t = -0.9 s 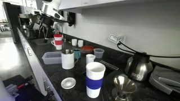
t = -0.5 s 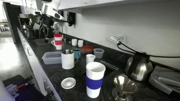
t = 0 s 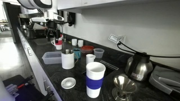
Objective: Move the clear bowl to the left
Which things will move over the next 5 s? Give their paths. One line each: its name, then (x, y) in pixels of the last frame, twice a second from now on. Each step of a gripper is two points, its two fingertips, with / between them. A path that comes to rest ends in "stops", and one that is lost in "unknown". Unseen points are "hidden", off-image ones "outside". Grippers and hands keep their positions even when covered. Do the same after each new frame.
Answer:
clear rectangular plastic bowl: (54, 58) (54, 58) (54, 58) (54, 58) (54, 58) (54, 58) (54, 58) (53, 57) (51, 55) (49, 54) (44, 51)
robot gripper: (48, 41)/(57, 43) (50, 42)/(58, 44) (52, 45)/(61, 45) (55, 47)/(64, 47) (57, 50)/(67, 49) (59, 51)/(69, 50) (60, 54)/(70, 53) (60, 55)/(67, 54) (60, 53)/(65, 52) (60, 51)/(62, 50) (55, 49)/(56, 49)

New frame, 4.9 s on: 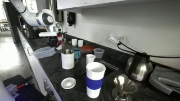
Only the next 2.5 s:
clear rectangular plastic bowl: (45, 52) (42, 48) (44, 45) (44, 46) stops
robot gripper: (55, 50)/(57, 50) (52, 48)/(53, 48) (52, 46)/(53, 46) (50, 44)/(54, 45) (49, 42)/(55, 43) (48, 40)/(55, 42)

